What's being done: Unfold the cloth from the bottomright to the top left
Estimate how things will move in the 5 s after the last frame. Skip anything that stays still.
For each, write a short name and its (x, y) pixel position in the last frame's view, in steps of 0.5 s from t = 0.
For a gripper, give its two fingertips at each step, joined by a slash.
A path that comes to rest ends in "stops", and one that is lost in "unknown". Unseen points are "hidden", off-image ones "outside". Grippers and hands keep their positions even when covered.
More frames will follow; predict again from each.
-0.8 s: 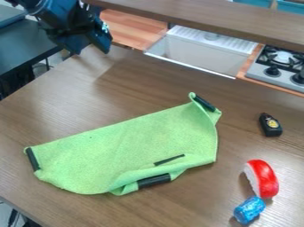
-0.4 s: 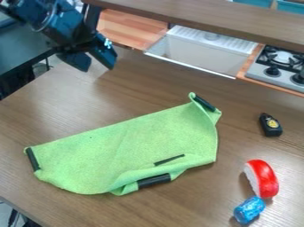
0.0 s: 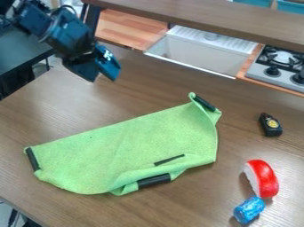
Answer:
green cloth: (131, 150) (131, 150) (131, 150) (131, 150) (131, 150) (131, 150) (131, 150) (129, 149) (129, 145) (125, 135) (123, 129)
robot gripper: (93, 82)/(114, 80) (116, 106)/(136, 110) (134, 133)/(151, 144) (152, 151)/(164, 162) (158, 156)/(167, 164) (164, 162)/(170, 166) (168, 165)/(171, 167) (158, 135)/(162, 138) (130, 108)/(134, 109) (118, 85)/(122, 86) (110, 71)/(114, 72)

